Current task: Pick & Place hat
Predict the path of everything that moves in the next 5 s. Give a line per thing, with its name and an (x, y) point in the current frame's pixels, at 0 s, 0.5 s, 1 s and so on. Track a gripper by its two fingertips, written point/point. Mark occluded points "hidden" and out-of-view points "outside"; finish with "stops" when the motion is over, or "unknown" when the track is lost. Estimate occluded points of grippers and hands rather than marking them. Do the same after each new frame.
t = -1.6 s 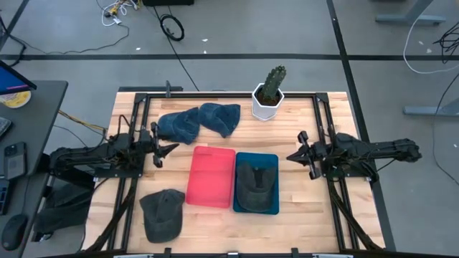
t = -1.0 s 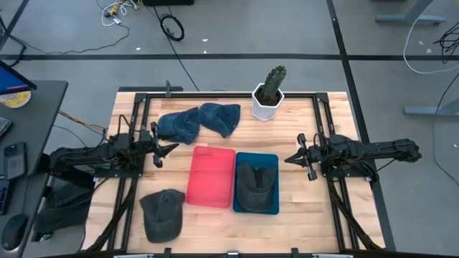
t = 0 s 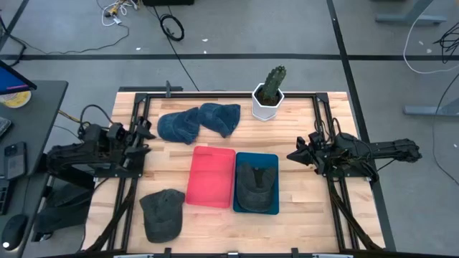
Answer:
dark gray cap: (163, 214) (163, 214) (163, 214) (163, 214) (163, 214) (163, 214) (163, 214) (162, 218) (163, 228) (178, 222) (204, 204)
robot's left gripper: (155, 137)/(150, 149) (167, 151)/(159, 163) (176, 184)/(167, 196) (174, 177)/(168, 190) (159, 192)/(157, 204) (155, 202)/(155, 213) (158, 211)/(160, 221) (158, 218)/(159, 227) (155, 235)/(155, 235) (167, 234)/(167, 234) (192, 209)/(192, 210)

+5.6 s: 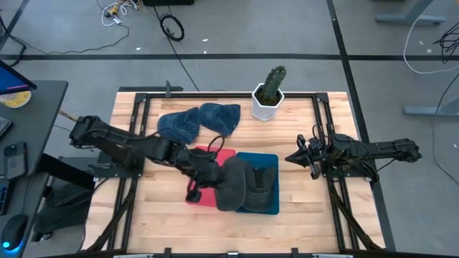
dark gray cap: (232, 183) (247, 187) (249, 187) (251, 186) stops
robot's left gripper: (218, 188)/(218, 188) (235, 190)/(235, 190) (239, 189)/(239, 189) (241, 188)/(241, 189) (242, 185)/(241, 188) (246, 180)/(242, 191) (248, 190)/(247, 190) (244, 183)/(244, 183) (213, 195)/(213, 196) (190, 187)/(190, 187) (179, 180)/(179, 180)

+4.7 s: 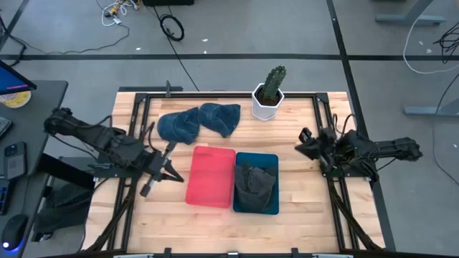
robot's left gripper: (182, 182)/(182, 182) (181, 175)/(181, 175) (181, 174)/(181, 175) (181, 174)/(181, 175) (181, 174)/(181, 175) (181, 174)/(181, 175) (182, 172)/(182, 173) (182, 172)/(182, 172) stops
robot's right gripper: (294, 148)/(294, 147) (276, 163)/(276, 162) (261, 175)/(261, 174) (268, 179)/(269, 178) (268, 176)/(268, 176) (268, 171)/(268, 170) (259, 152)/(259, 152) (275, 150)/(275, 150) (287, 146)/(287, 145) (292, 147)/(292, 146) (288, 140)/(288, 139)

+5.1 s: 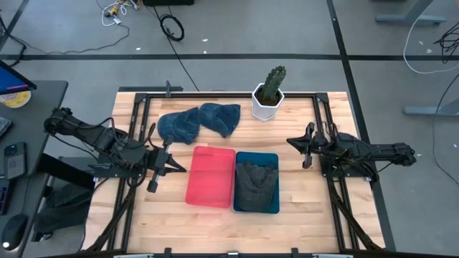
blue denim cap: (179, 126) (179, 126) (179, 126) (179, 126) (179, 126) (179, 126) (179, 126) (176, 127) (174, 130) (182, 137) (198, 152)
robot's left gripper: (185, 171)/(185, 171) (189, 168)/(189, 169) (196, 141)/(196, 142) (182, 120)/(182, 120) (176, 118)/(180, 121) (173, 123)/(182, 128) (174, 126)/(181, 129) (172, 126)/(172, 126) (166, 125)/(166, 125) (172, 133)/(172, 133) (190, 149)/(190, 149)

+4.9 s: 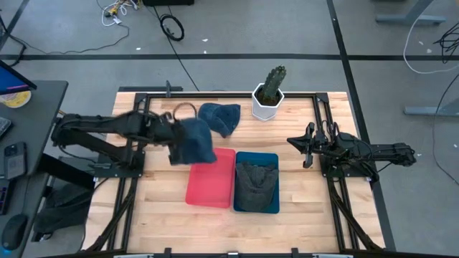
blue denim cap: (192, 143) (209, 172) stops
blue denim cap: (219, 118) (219, 118) (219, 118) (219, 118) (219, 118) (219, 118) (220, 119) (220, 119) (220, 120) (217, 134) (212, 156)
robot's left gripper: (184, 140)/(184, 140) (203, 167)/(203, 167) (208, 171)/(208, 171) (206, 164)/(206, 166) (204, 153)/(206, 160) (217, 122)/(223, 129) (214, 111)/(221, 115) (213, 113)/(220, 117) (215, 117)/(217, 119) (213, 117)/(213, 118) (202, 141)/(202, 141)

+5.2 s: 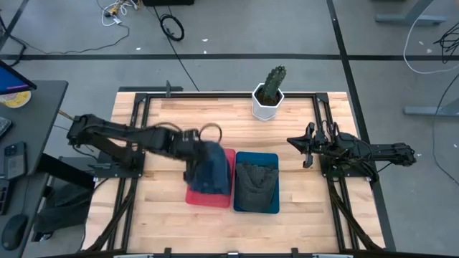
red plastic tray: (211, 177) (211, 177) (210, 173) (212, 167) stops
robot's left gripper: (204, 157)/(204, 158) (208, 167)/(208, 168) (207, 169)/(207, 170) (211, 162)/(211, 163) (211, 161)/(211, 166) (212, 156)/(212, 165) (207, 153)/(207, 162) (192, 139)/(192, 148) (174, 145)/(172, 154) (168, 145)/(167, 155) (171, 148)/(169, 157)

